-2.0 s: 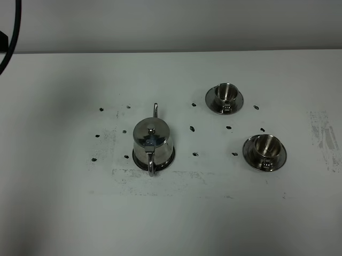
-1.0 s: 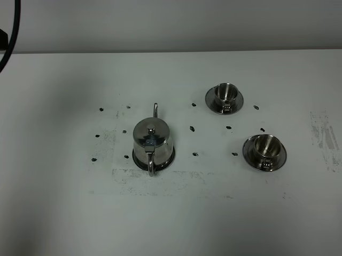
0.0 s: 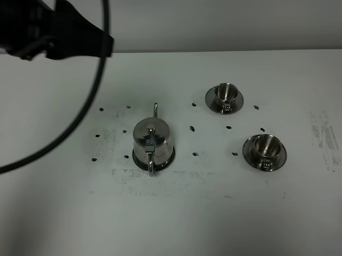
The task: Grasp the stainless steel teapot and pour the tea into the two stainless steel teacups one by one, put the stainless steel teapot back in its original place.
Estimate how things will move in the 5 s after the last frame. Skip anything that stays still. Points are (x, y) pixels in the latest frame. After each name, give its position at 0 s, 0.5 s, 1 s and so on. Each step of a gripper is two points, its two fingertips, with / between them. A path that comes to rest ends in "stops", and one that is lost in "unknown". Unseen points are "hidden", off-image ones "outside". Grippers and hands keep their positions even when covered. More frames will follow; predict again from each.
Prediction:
left gripper: outside (179, 132)/(160, 113) (182, 155)/(155, 136) (181, 166)/(153, 148) (179, 172)/(151, 154) (171, 172)/(145, 153) (165, 172)/(141, 152) (160, 173)/(137, 151) (153, 171)/(131, 148) (156, 173)/(135, 150) (158, 173)/(136, 150)

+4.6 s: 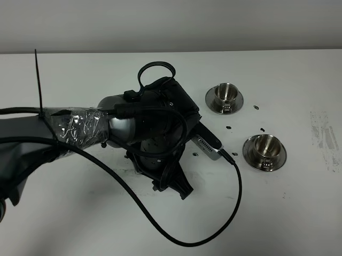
left gripper: (157, 173)/(135, 151) (158, 173)/(136, 150) (158, 172)/(136, 149) (154, 173)/(133, 149) (156, 176)/(134, 152) (151, 165)/(125, 143) (139, 161)/(110, 143) (134, 175)/(107, 158) (136, 171)/(109, 154) (138, 167)/(111, 151) (142, 164)/(115, 149)

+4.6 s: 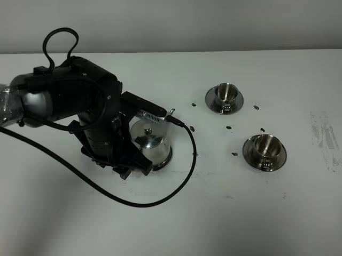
left gripper: (139, 166)/(112, 150) (143, 164)/(116, 149) (147, 162)/(119, 147) (151, 161)/(123, 146) (151, 161)/(124, 146) (151, 161)/(124, 146) (147, 159)/(128, 148) (141, 156)/(134, 152) (140, 156)/(136, 154) stops

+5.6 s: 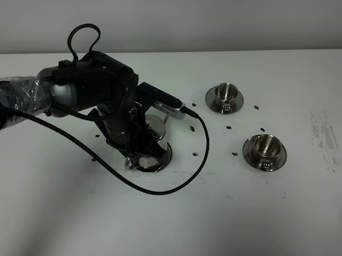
stainless steel teapot: (149, 140) (157, 129) (158, 115) (146, 97) (146, 81) (161, 77) (180, 75) (183, 71) (183, 69) (186, 68) (186, 68)
left gripper: (137, 153)/(133, 150) (145, 142)/(141, 140) (139, 125)/(136, 122) (126, 104)/(124, 100) (125, 86)/(123, 83) (142, 81)/(140, 78) (162, 79)/(160, 75) (165, 74)/(164, 70) (164, 69)/(164, 65) (167, 66)/(167, 62) (168, 66)/(168, 62)

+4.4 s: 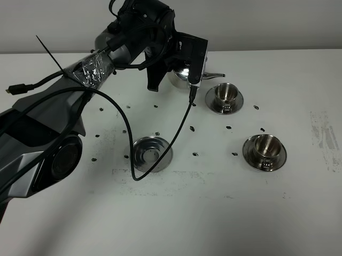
left gripper: (167, 66)/(167, 62) (168, 66)/(168, 62) (169, 65)/(169, 62) (169, 65)/(170, 61) (169, 62)/(170, 59) (171, 61)/(172, 57) (170, 60)/(172, 56) (170, 59)/(172, 56) (170, 58)/(171, 54) stops

